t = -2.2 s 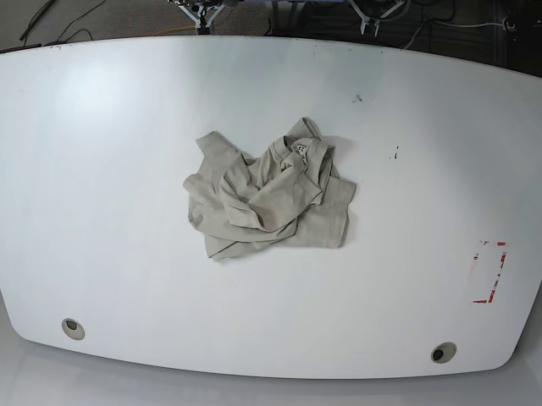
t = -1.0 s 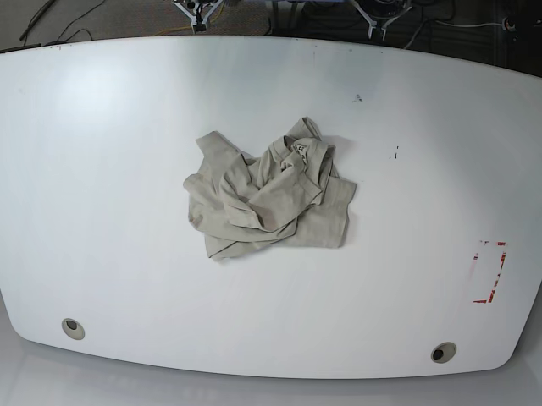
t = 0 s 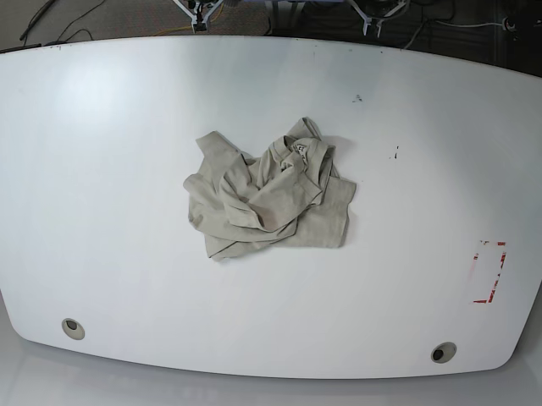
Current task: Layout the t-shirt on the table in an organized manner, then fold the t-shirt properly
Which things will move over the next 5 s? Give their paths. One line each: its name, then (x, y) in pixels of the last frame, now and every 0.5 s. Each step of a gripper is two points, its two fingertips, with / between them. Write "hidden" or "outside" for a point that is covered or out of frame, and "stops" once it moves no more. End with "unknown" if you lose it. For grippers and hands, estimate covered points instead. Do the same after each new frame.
robot's left gripper: (370, 17)/(363, 16) (368, 18)/(361, 16) (369, 16)/(362, 15) (372, 8)/(365, 7) (375, 4)/(367, 3) outside outside outside outside (444, 10)/(409, 7) (453, 38)/(415, 33)
robot's right gripper: (212, 3)/(211, 3) (214, 8)/(213, 8) (213, 7)/(212, 7) (211, 2)/(210, 2) outside outside outside outside outside outside (201, 7)/(172, 12)

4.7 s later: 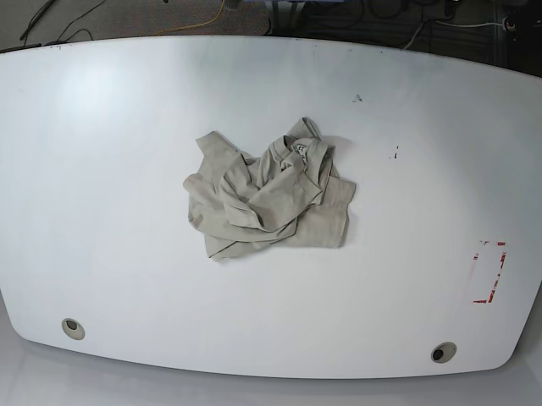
robot's left gripper: (448, 20)/(412, 15) (454, 48)/(415, 42) (460, 86)/(421, 80) (462, 110)/(422, 105) (457, 131)/(416, 126) (451, 151)/(410, 146) (452, 158)/(410, 153) stops
robot's right gripper: outside/(167, 0) (207, 19)/(177, 25) (206, 52)/(175, 57) (204, 87)/(174, 89) (205, 127)/(176, 127) (203, 165)/(176, 164) (181, 197)/(157, 193) (186, 195)/(165, 190) (205, 190)/(186, 185) (204, 192)/(185, 186) (200, 200)/(196, 198)

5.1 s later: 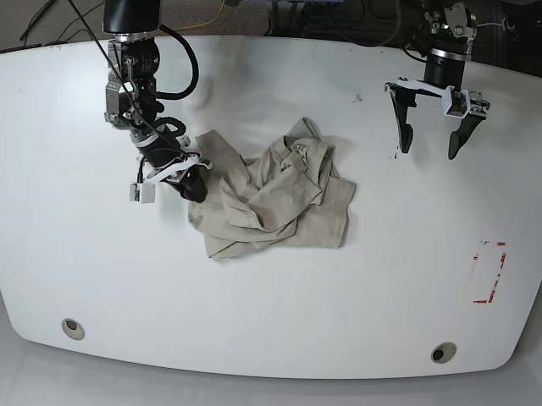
beige t-shirt: (270, 195) (270, 195) (271, 196) (270, 197) (266, 199) (254, 204) (230, 212) (194, 223) (174, 220) stops
robot's left gripper: (450, 156)/(409, 151) (450, 159)/(409, 154) (450, 163)/(409, 158) (402, 163)/(362, 147) (379, 168)/(340, 150) (377, 169)/(339, 151) (376, 171)/(338, 152) (350, 175)/(312, 152) (315, 191)/(280, 169) (290, 187)/(258, 165) (286, 186)/(256, 163)
robot's right gripper: (199, 201)/(197, 200) (203, 193)/(202, 193) (202, 197)/(201, 197) (195, 202)/(194, 202) (178, 221)/(177, 222) (153, 253)/(151, 253) (132, 281)/(130, 282) (95, 309)/(93, 309) (92, 315)/(91, 315) (99, 312)/(97, 313) (100, 311)/(99, 312)

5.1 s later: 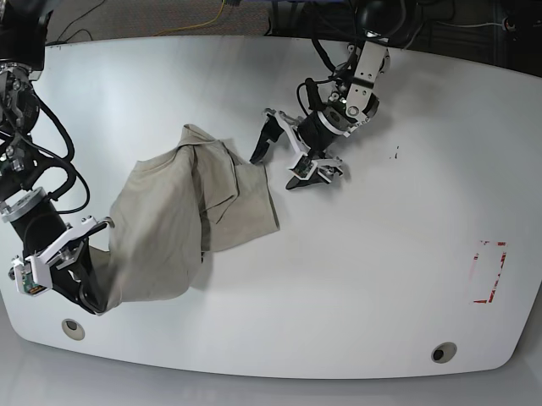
beige t-shirt: (176, 220) (176, 220) (176, 220) (177, 220) (178, 219) (190, 221) (211, 226) (226, 238) (237, 260) (248, 307) (251, 355)
robot's left gripper: (286, 187)/(256, 165) (273, 190)/(245, 166) (269, 186)/(241, 162) (260, 178)/(251, 170) (256, 174)/(254, 173) (268, 192)/(266, 190) (307, 230)/(305, 229) (335, 267)/(333, 265) (358, 329)/(356, 327) (393, 387)/(391, 385) outside
robot's right gripper: (100, 311)/(98, 312) (100, 311)/(99, 312) (100, 311)/(99, 312) (103, 310)/(101, 311) (103, 310)/(101, 311) (102, 310)/(101, 311) (99, 312)/(98, 313) (71, 322)/(70, 322) (55, 347)/(53, 347) (27, 376)/(25, 376) (21, 403)/(19, 402)

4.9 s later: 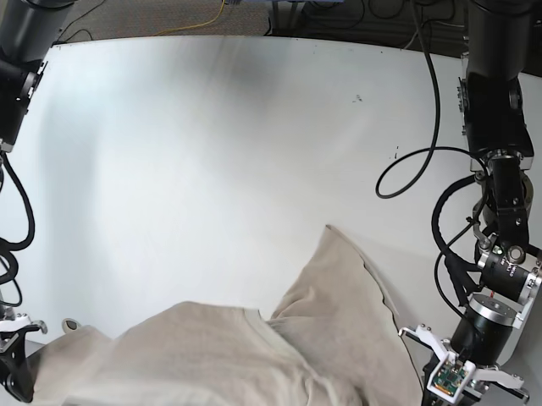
beige t-shirt: (251, 353) (254, 368) (265, 355) (276, 339) (274, 355) (265, 374) (267, 348) (269, 323) (318, 298) (429, 272) (374, 285)
robot's left gripper: outside outside outside outside outside outside outside (456, 404)/(454, 404) outside outside outside
robot's right gripper: (25, 400)/(24, 400) (14, 399)/(13, 399) (27, 375)/(26, 375) (33, 363)/(32, 363) (27, 377)/(26, 376) outside (34, 361)/(33, 361) (36, 325)/(35, 325) (53, 307)/(34, 305) (96, 257)/(58, 259) (113, 247)/(77, 247)

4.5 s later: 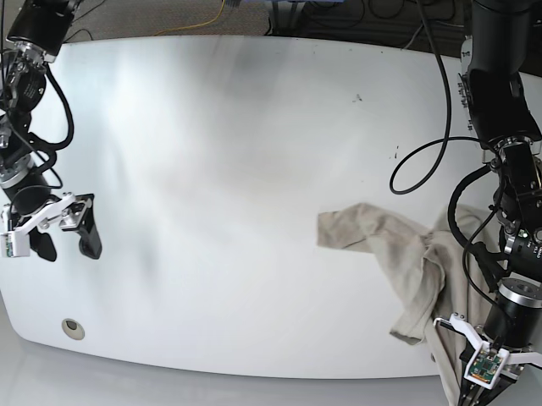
beige t-shirt: (429, 272) (374, 285) (319, 299) (223, 290) (232, 231) (254, 204) (260, 201) (263, 200) stops
robot's left gripper: outside outside outside outside outside (414, 309)/(412, 307) (434, 275)/(432, 274) (458, 280)/(439, 269) (479, 298)/(437, 273) (495, 303)/(452, 281) (489, 293)/(446, 272)
robot's right gripper: (96, 257)/(58, 259) (113, 247)/(77, 247) (109, 246)/(71, 246) (109, 246)/(71, 246) (110, 246)/(72, 246) (123, 229)/(86, 227) (147, 209)/(110, 209) (146, 202)/(107, 203) (151, 177)/(111, 180) (163, 152)/(124, 156) (164, 127)/(128, 122)

